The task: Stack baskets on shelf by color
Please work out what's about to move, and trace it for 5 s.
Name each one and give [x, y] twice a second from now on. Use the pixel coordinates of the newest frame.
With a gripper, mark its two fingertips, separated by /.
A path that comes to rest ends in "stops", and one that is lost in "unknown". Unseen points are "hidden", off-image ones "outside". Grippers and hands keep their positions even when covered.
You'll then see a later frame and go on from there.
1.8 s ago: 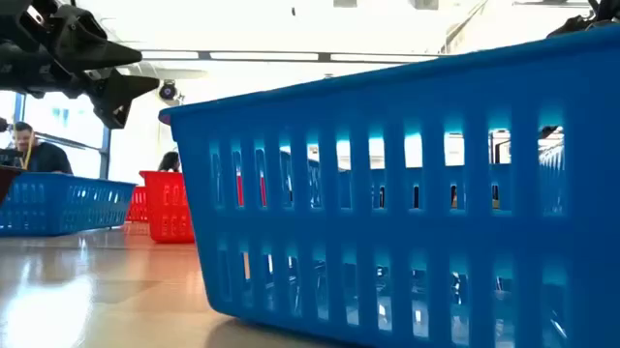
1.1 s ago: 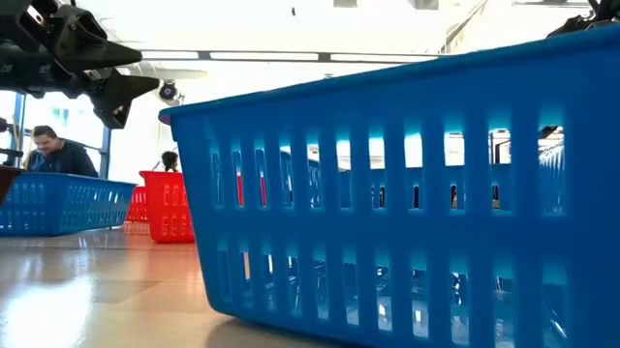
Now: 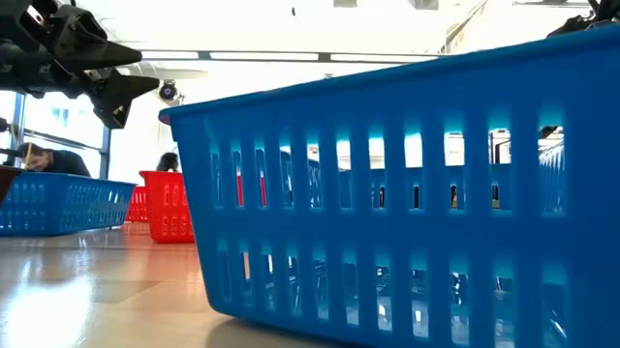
small red basket: [206, 207] [206, 207] [206, 207] [206, 207] [206, 207] [206, 207] [206, 207] [206, 207] [206, 207] [206, 207] [194, 207]
robot's left gripper: [158, 83]/[142, 60] [160, 83]/[146, 61] [165, 61]/[155, 31] [166, 61]/[157, 30] [170, 17]/outside [199, 53]/[196, 25] [203, 108]/[216, 78] [178, 121]/[203, 99] [135, 165]/[170, 153] [130, 200]/[164, 194] [159, 201]/[162, 200]

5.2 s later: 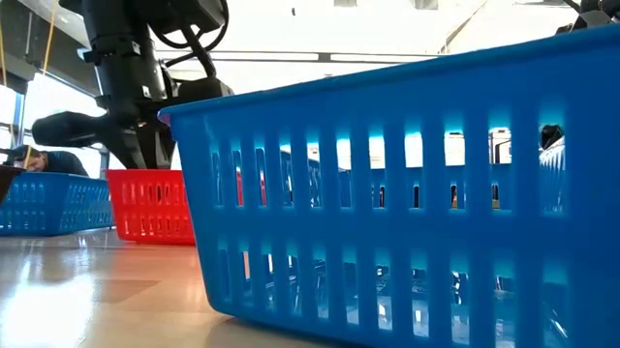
small red basket: [189, 207] [218, 160] [260, 80] [268, 72] [270, 67] [270, 65] [272, 64] [275, 64] [282, 63] [288, 62] [310, 67]
robot's left gripper: [163, 200]/[165, 199] [198, 155]/[198, 155] [236, 79]/[236, 79] [249, 58]/[249, 58] [247, 55]/[248, 55] [248, 55]/[249, 55] [252, 54]/[252, 53] [251, 54]/[252, 54] [260, 48]/[260, 48] [259, 51]/[265, 49] [256, 54]/[265, 50]
robot's right gripper: [488, 121]/[485, 130] [492, 104]/[487, 115] [492, 49]/[485, 63] [466, 10]/[462, 25] [399, 32]/[402, 44] [352, 46]/[359, 56] [310, 45]/[324, 66] [306, 64]/[321, 84] [308, 79]/[315, 89] [316, 89]/[316, 90] [333, 109]/[333, 109]

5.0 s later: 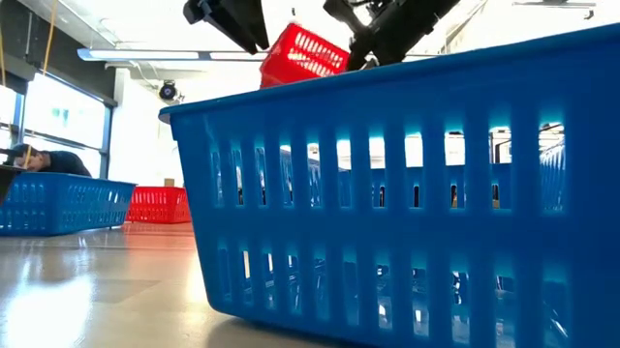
small red basket: [310, 67] [347, 65] [384, 73] [385, 116] [380, 152] [378, 172] stops
robot's right gripper: [333, 109]/[333, 109] [368, 99]/[368, 99] [390, 96]/[390, 96] [395, 137]/[395, 137] [385, 167]/[385, 167] [386, 185]/[386, 185] stops

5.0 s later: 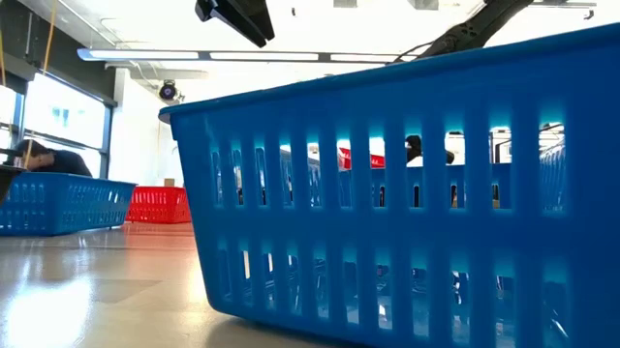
small red basket: [378, 176] [378, 189] stops
small blue basket: hidden hidden hidden hidden hidden hidden hidden hidden hidden [542, 118] [494, 122]
robot's right gripper: [383, 185]/[383, 185] [380, 183]/[389, 187] [397, 164]/[406, 168] [428, 129]/[437, 134] [480, 109]/[489, 117] [569, 127]/[578, 134] [618, 173]/outside outside outside [561, 158]/[561, 158] [507, 133]/[507, 133]

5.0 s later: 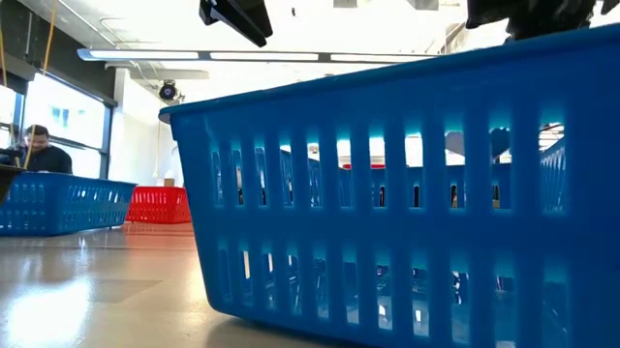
small blue basket: [494, 122] [461, 126] [446, 137] [438, 176] [436, 188] stops
robot's left gripper: [264, 46]/[269, 38] [264, 46]/[269, 39] [265, 52]/[271, 46] [265, 59]/[272, 53] [265, 60]/[272, 54] [265, 60]/[272, 54] [265, 60]/[272, 55] [258, 51]/[261, 45] [238, 48]/[240, 43] [213, 42]/[210, 33] [114, 51]/[105, 35]
robot's right gripper: [507, 133]/[507, 133] [484, 145]/[484, 145] [464, 159]/[464, 159] [463, 180]/[463, 180] [462, 187]/[462, 187] [457, 187]/[454, 184] [463, 173]/[461, 171] [455, 158]/[456, 158] [433, 128]/[433, 133] [421, 105]/[422, 112] [423, 107]/[424, 114]

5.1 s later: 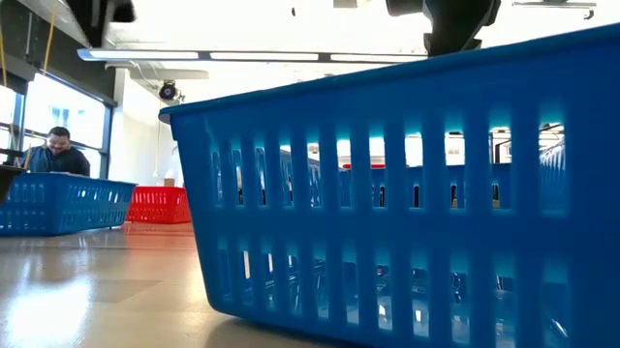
small black basket: [5, 186] [5, 186] [5, 186] [8, 191] [11, 198] [24, 193] [86, 139] [182, 89] [251, 90] [271, 94] [281, 102]
robot's left gripper: [94, 50]/[86, 34] outside outside outside outside outside [47, 143]/[47, 143] [185, 112]/[185, 112] [235, 97]/[235, 97] [249, 96]/[249, 96] [257, 94]/[257, 94]
robot's right gripper: [426, 110]/[426, 116] [437, 110]/[435, 116] [438, 110]/[434, 116] [448, 114]/[443, 120] [449, 114]/[443, 119] [444, 112]/[438, 117] [400, 65]/[392, 74] [341, 6]/[333, 14] [311, 15]/[304, 25] [299, 74]/[294, 74] [300, 118]/[296, 113]

